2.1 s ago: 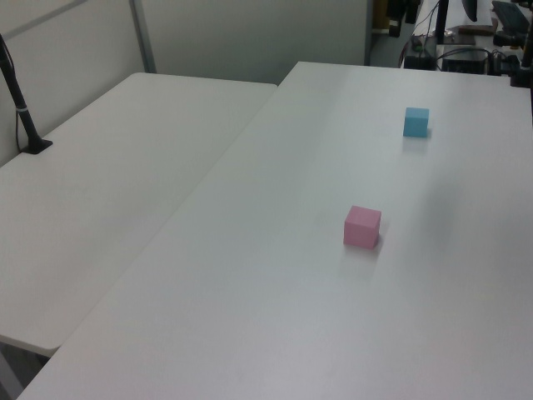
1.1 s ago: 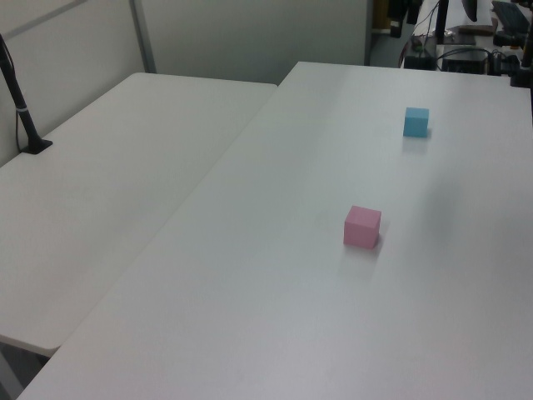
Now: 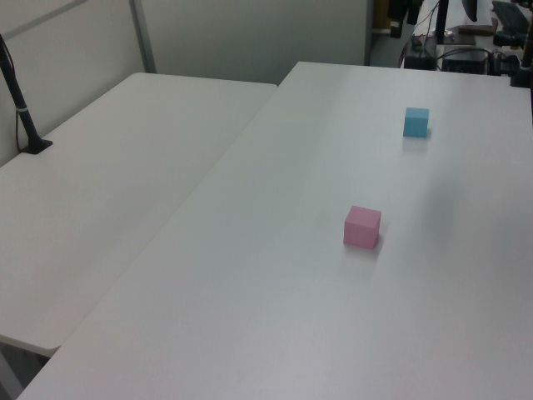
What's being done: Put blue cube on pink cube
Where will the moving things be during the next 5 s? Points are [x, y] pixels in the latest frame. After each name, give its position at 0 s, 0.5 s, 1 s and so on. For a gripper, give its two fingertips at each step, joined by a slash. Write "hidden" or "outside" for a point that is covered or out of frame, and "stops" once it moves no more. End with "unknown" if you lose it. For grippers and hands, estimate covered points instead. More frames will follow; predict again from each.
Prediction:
gripper: [412, 25]/[396, 38] [412, 25]/[396, 38] [412, 25]/[396, 38] [411, 25]/[396, 39] [412, 26]/[396, 39] [419, 28]/[405, 42] [434, 19]/[427, 32] [434, 49]/[426, 62] [433, 76]/[423, 90] [424, 97]/[413, 112] [422, 107]/[412, 122]

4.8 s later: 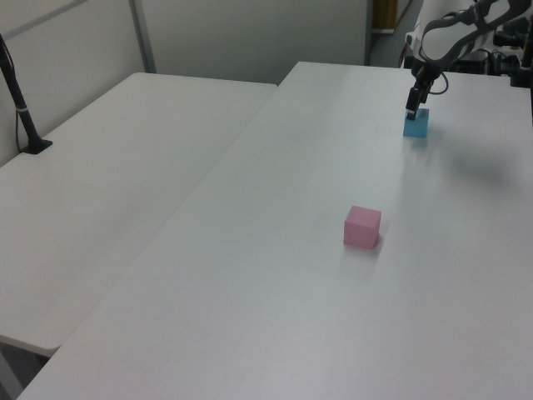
blue cube: [416, 122] [415, 119] [415, 111] [413, 93] [398, 111] [387, 136] [379, 156] [371, 139] [361, 119] [365, 143] [367, 173]
gripper: [422, 103]/[412, 119] [420, 113]/[413, 124] [419, 103]/[412, 111] [417, 83]/[410, 91] [401, 103]/[392, 109] [394, 126]/[385, 134] [383, 148]/[374, 157] [373, 126]/[365, 137] [365, 107]/[355, 117] [370, 132]/[359, 144] [373, 162]/[362, 174]

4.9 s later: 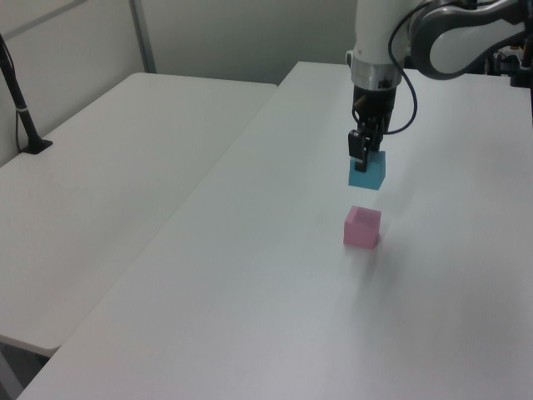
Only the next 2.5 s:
blue cube: [367, 169] [368, 189] [365, 200] stops
gripper: [372, 157]/[361, 169] [372, 177]/[362, 190] [369, 188]/[359, 202] [371, 186]/[355, 208] [371, 168]/[351, 192] [411, 48]/[392, 69]

